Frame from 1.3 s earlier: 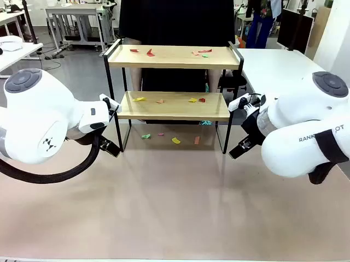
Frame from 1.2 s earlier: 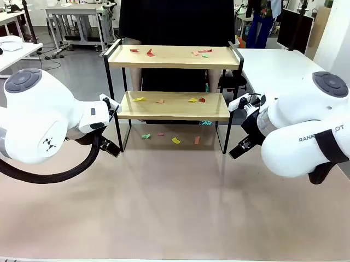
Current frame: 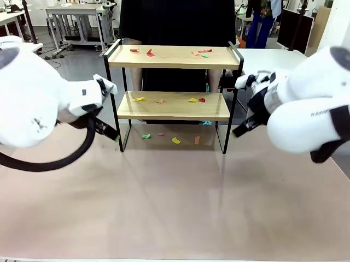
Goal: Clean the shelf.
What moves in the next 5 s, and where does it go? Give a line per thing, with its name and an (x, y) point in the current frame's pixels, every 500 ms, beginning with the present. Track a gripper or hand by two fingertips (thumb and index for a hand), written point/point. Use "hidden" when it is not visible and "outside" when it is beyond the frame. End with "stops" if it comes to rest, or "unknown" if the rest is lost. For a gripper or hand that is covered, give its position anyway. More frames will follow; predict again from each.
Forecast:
robot's left gripper: (116, 139)/(97, 128) (95, 109)/(84, 101) (60, 107)/(60, 100) (60, 110)/(60, 102) (59, 110)/(59, 102) (58, 110)/(60, 104) (63, 110)/(68, 101) (65, 112)/(72, 102) (60, 109)/(68, 100) (56, 100)/(65, 91) (56, 98)/(65, 89)
robot's right gripper: (253, 124)/(234, 135) (277, 94)/(262, 103) (301, 94)/(294, 104) (298, 100)/(292, 109) (303, 98)/(297, 108) (307, 95)/(305, 102) (308, 98)/(311, 107) (308, 100)/(312, 110) (309, 100)/(313, 110) stops

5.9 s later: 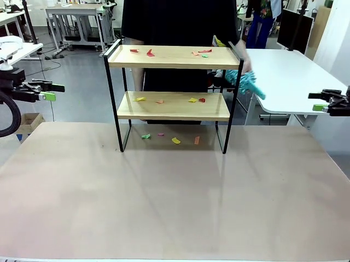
turquoise microfiber duster: (241, 81) (261, 78) (260, 77) (260, 77) (258, 76) (256, 75) (256, 75) (255, 76) stops
hand on the right: (241, 74)/(246, 91) (261, 72)/(268, 96) (261, 71)/(267, 95) (260, 71)/(266, 94) (258, 70)/(264, 93) (256, 69)/(262, 93) (255, 70)/(261, 94) (254, 71)/(260, 94) stops
robot's right gripper: (309, 98)/(314, 108) (309, 98)/(314, 108) (309, 98)/(314, 108) (310, 97)/(314, 107) (321, 65)/(323, 70) (308, 64)/(293, 65) (305, 65)/(290, 68) (306, 68)/(288, 73) (292, 83)/(271, 84) (290, 93)/(268, 94) (285, 96)/(266, 97)

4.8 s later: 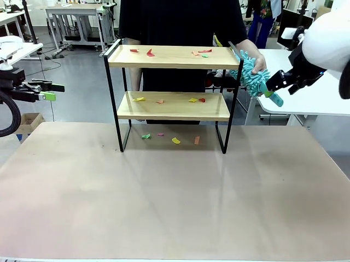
turquoise microfiber duster: (254, 77) (254, 78) (255, 79) (255, 80) (254, 84) (254, 85) (254, 85) (277, 89) (278, 111) (273, 138) (268, 164)
hand on the right: (253, 73)/(259, 96) (253, 73)/(259, 96) (255, 73)/(261, 96) (253, 73)/(260, 96) (247, 90)/(257, 103) (221, 104)/(225, 114) (209, 110)/(211, 118) stops
robot's right gripper: (289, 95)/(266, 96) (276, 99)/(273, 99) (278, 99)/(270, 100) (276, 99)/(272, 100) (276, 100)/(273, 100) (276, 100)/(272, 100) (276, 100)/(272, 100) (304, 99)/(300, 100) (340, 127)/(336, 129) (333, 150)/(330, 152) (329, 156)/(330, 158)

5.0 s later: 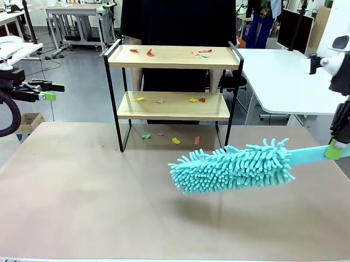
turquoise microfiber duster: (268, 164) (277, 170) (275, 173) (276, 172) (276, 172) (276, 172) (276, 172) (276, 172) (259, 170) (214, 166) (188, 152)
hand on the left: (144, 112)/(144, 120) (144, 112)/(144, 120) (144, 112)/(144, 120) (144, 112)/(144, 120) (149, 114)/(148, 122) (169, 122)/(164, 131) (169, 122)/(164, 131) (169, 122)/(164, 131) (168, 121)/(163, 130) (157, 114)/(155, 122) (143, 112)/(143, 119)
robot's right gripper: (329, 156)/(330, 158) (338, 162)/(340, 164) (337, 164)/(339, 166) (337, 163)/(339, 165) (337, 163)/(339, 165) (337, 163)/(339, 165) (337, 163)/(339, 165) (337, 163)/(339, 165) (320, 164)/(321, 165) (264, 175)/(263, 176) (224, 170)/(221, 170)

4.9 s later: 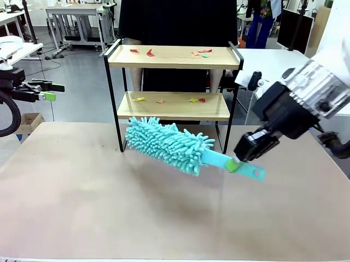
turquoise microfiber duster: (189, 152) (188, 152) (174, 157) (159, 159) (152, 149) (148, 145) (146, 145) (143, 145) (137, 141) (133, 139) (135, 137)
robot's right gripper: (229, 170)/(226, 170) (230, 170)/(227, 170) (209, 178)/(206, 178) (185, 182)/(181, 182) (170, 169)/(165, 168) (160, 164)/(155, 164) (159, 166)/(154, 166) (147, 164)/(142, 164) (131, 162)/(127, 162) (124, 159)/(120, 158) (130, 157)/(126, 157)

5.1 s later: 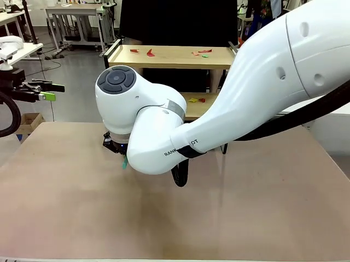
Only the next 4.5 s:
turquoise microfiber duster: (136, 136) (136, 139) (136, 139) (144, 138) (163, 137) (183, 137) (200, 138) (205, 136) stops
robot's right gripper: (130, 158)/(127, 157) (130, 161)/(127, 160) (130, 162)/(127, 161) (139, 160)/(136, 159) (165, 158)/(162, 158) (187, 159)/(184, 158) (210, 161)/(206, 160) (225, 157)/(221, 156) (223, 157)/(219, 157) (218, 150)/(214, 150)

